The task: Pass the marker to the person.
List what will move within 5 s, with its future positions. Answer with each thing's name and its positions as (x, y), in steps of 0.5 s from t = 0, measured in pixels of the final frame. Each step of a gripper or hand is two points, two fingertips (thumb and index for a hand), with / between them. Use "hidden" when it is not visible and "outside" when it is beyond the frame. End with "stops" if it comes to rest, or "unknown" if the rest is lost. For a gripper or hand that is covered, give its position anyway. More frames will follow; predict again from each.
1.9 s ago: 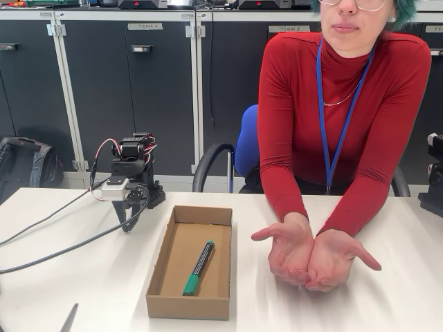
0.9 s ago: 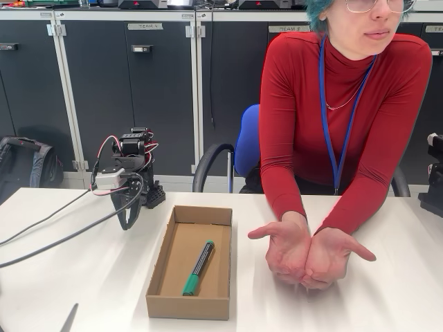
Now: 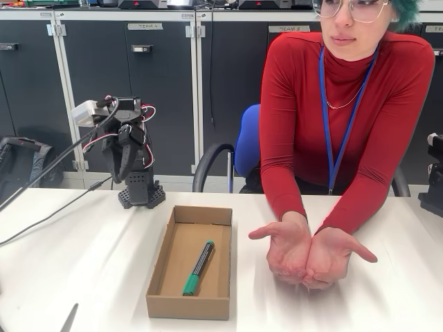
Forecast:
green-capped marker: (199, 268) (199, 268) (199, 268) (199, 268) (199, 268) (197, 268) (189, 267) (187, 266) (187, 246) (201, 224) (224, 207)
gripper: (124, 183)/(124, 183) (163, 206)/(163, 205) (186, 232)/(188, 232) (198, 253)/(209, 250) (203, 262)/(216, 259) (196, 265)/(209, 265) (183, 275)/(194, 277) (185, 274)/(190, 275) (186, 258)/(191, 259) (184, 212)/(189, 211) (206, 166)/(211, 160)

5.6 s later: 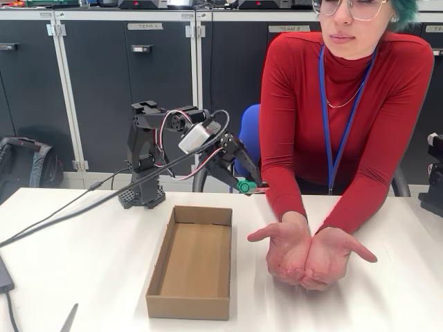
green-capped marker: (253, 186) (278, 191) (288, 196) (267, 216) (264, 221) (262, 228) (272, 230) (280, 236) (285, 248) (290, 260) (280, 260)
hand on the left: (248, 238)/(292, 283) (247, 239)/(292, 283) (247, 240)/(291, 284) (246, 240)/(291, 284) (244, 241)/(289, 283) (244, 241)/(289, 283) (244, 240)/(289, 283) (245, 241)/(290, 283) (248, 243)/(290, 284) (251, 244)/(291, 284) (242, 241)/(278, 276)
hand on the right: (377, 261)/(308, 288) (376, 261)/(308, 288) (375, 261)/(307, 288) (374, 261)/(306, 288) (373, 261)/(305, 288) (373, 261)/(305, 288) (373, 261)/(305, 288) (373, 261)/(305, 288) (374, 261)/(306, 288) (374, 261)/(306, 288) (370, 248)/(311, 270)
gripper: (259, 188)/(264, 183) (289, 190)/(293, 185) (296, 191)/(300, 186) (274, 213)/(279, 208) (266, 223)/(271, 217) (263, 231)/(265, 226) (270, 225)/(273, 220) (281, 241)/(285, 237) (286, 245)/(289, 241) (288, 244)/(303, 223) (287, 245)/(303, 223)

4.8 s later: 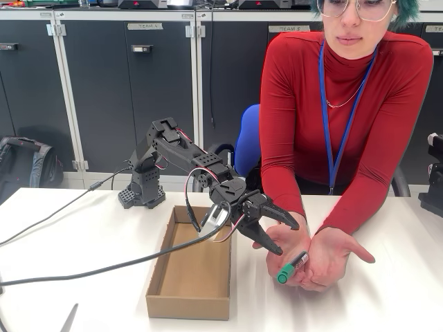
green-capped marker: (293, 267) (261, 249) (230, 231) (199, 213) (192, 233) (199, 228) stops
hand on the left: (253, 246)/(291, 284) (226, 233)/(259, 264) (199, 221)/(226, 243) (172, 208)/(194, 223) (320, 186)/(332, 194) (414, 165)/(419, 181) (403, 157)/(408, 162) stops
hand on the right: (374, 261)/(307, 288) (363, 228)/(318, 242) (351, 196)/(329, 196) (340, 163)/(341, 149) (370, 51)/(383, 33) (392, 64)/(407, 43) (369, 62)/(383, 44) (372, 61)/(385, 43) (372, 60)/(385, 43) (367, 60)/(380, 42) (368, 62)/(381, 46)
gripper: (287, 245)/(303, 223) (286, 246)/(303, 224) (287, 247)/(299, 232) (288, 247)/(297, 234) (288, 246)/(298, 233) (287, 243)/(298, 229) stops

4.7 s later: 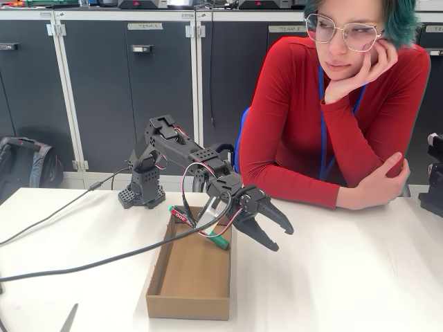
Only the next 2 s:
hand on the right: (364, 59)/(377, 42) (370, 62)/(383, 46) (372, 63)/(385, 47) stops

